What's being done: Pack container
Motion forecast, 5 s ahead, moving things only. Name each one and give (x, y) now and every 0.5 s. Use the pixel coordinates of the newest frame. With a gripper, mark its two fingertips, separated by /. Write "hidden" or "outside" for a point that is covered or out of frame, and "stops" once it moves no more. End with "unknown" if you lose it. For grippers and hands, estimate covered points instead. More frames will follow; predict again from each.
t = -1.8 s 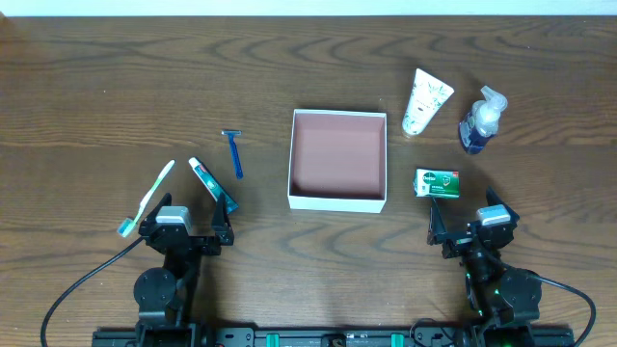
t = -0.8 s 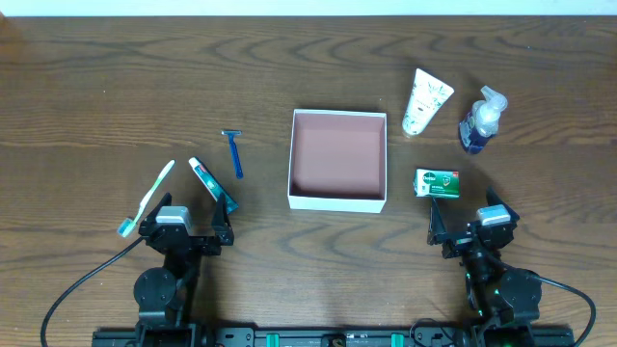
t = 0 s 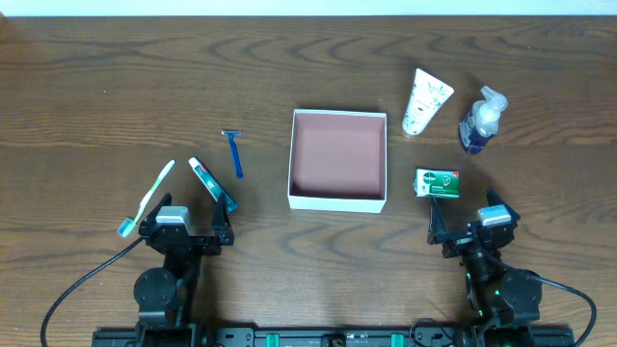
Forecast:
white lotion tube: (425, 101) (425, 101) (425, 101) (425, 101) (425, 101) (424, 98) (425, 95) (429, 71) (385, 78) (333, 102) (316, 111)
robot's right gripper: (433, 198)/(485, 188) (425, 189)/(476, 172) (415, 150)/(461, 135) (426, 114)/(470, 93) (420, 100)/(457, 83) (422, 90)/(443, 79) (431, 85)/(431, 85) (438, 63)/(438, 63) (411, 67)/(411, 67) (338, 93)/(338, 93) (322, 100)/(322, 100)

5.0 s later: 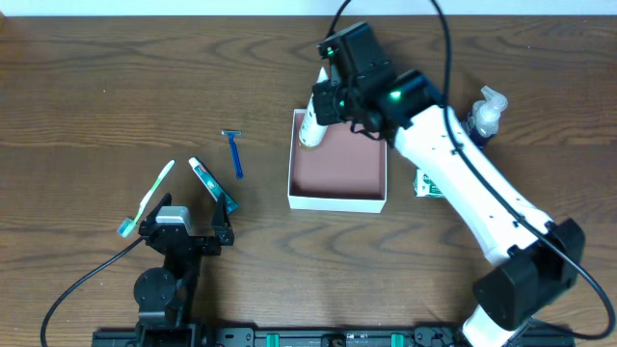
robot's right gripper: (322, 100)/(322, 100) (314, 106)/(314, 106) (296, 108)/(325, 105) (288, 103)/(322, 100) (297, 77)/(336, 73) (420, 55)/(466, 61) (499, 64)/(544, 77) (481, 96)/(520, 100) (470, 113)/(495, 113) (473, 110)/(490, 111) (473, 110)/(490, 111)

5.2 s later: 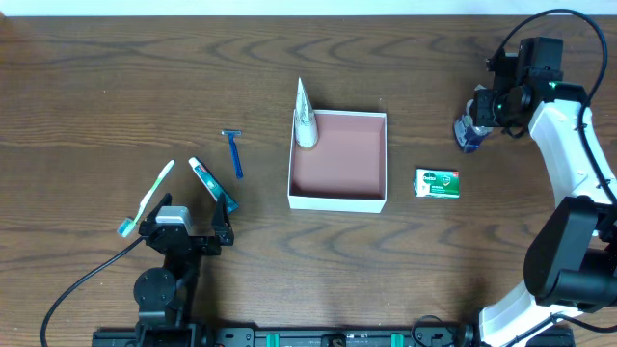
blue soap pump bottle: (476, 120) (476, 119) (476, 120) (477, 122) (443, 97) (371, 107) (357, 116) (342, 125) (334, 130) stops
robot's right gripper: (472, 110)/(492, 110) (471, 102)/(495, 102) (477, 98)/(490, 98) (479, 99)/(487, 99) (445, 68)/(454, 66) (345, 93)/(352, 88) (335, 101)/(342, 97) (327, 105)/(333, 102) (318, 106)/(335, 96) (316, 96)/(335, 85) (400, 95)/(436, 90)

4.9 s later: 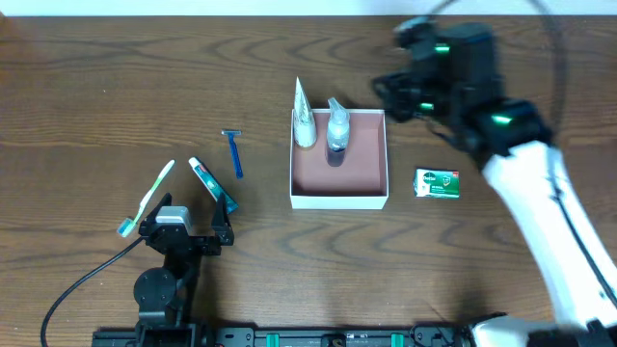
green and white soap bar pack: (437, 183) (437, 183) (437, 183) (437, 183) (437, 182) (435, 182) (433, 157) (407, 121) (368, 113) (365, 119) (361, 125)
robot's right gripper: (376, 85)/(402, 78) (429, 149)/(479, 155) (419, 162)/(466, 170) (419, 181)/(464, 185) (413, 184)/(454, 182) (415, 180)/(450, 176) (413, 151)/(448, 149) (381, 114)/(412, 115) (346, 113)/(379, 115) (348, 118)/(382, 121) (342, 123)/(374, 126)

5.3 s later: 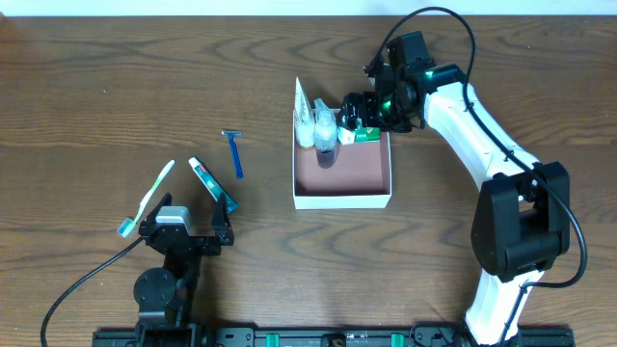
green and white soap bar pack: (360, 129) (363, 156) (363, 161) stops
robot's left gripper: (170, 195)/(220, 195) (170, 195)/(220, 195) (170, 194)/(220, 195) (170, 194)/(220, 195) (170, 195)/(220, 195) (170, 193)/(220, 193) (188, 154)/(235, 150) (204, 182)/(237, 163) (189, 187)/(222, 166) (198, 183)/(214, 173) (205, 182)/(210, 179)
robot's right gripper: (339, 121)/(376, 124) (337, 115)/(374, 116) (337, 119)/(375, 122) (405, 71)/(449, 80) (500, 79)/(542, 103) (509, 80)/(551, 105) stops

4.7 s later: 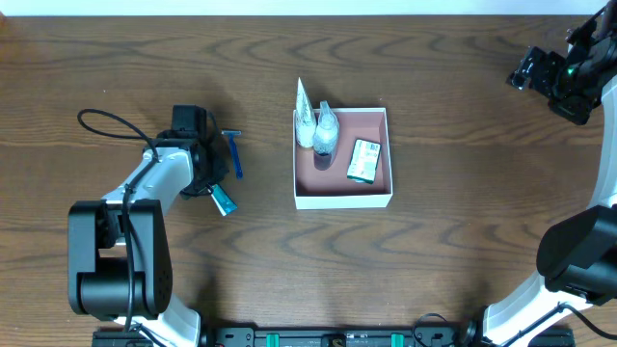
teal toothpaste tube: (214, 185) (216, 181) (279, 162) (337, 154) hidden hidden hidden (331, 194) stops
robot's left gripper: (202, 181)/(210, 177) (210, 173)/(215, 171) (267, 142)/(272, 143) (347, 135)/(352, 138) (352, 157)/(352, 159) (344, 141)/(351, 188) (265, 125)/(320, 147) (173, 145)/(224, 131) (198, 156)/(240, 144) (206, 157)/(248, 147) (199, 147)/(242, 137)

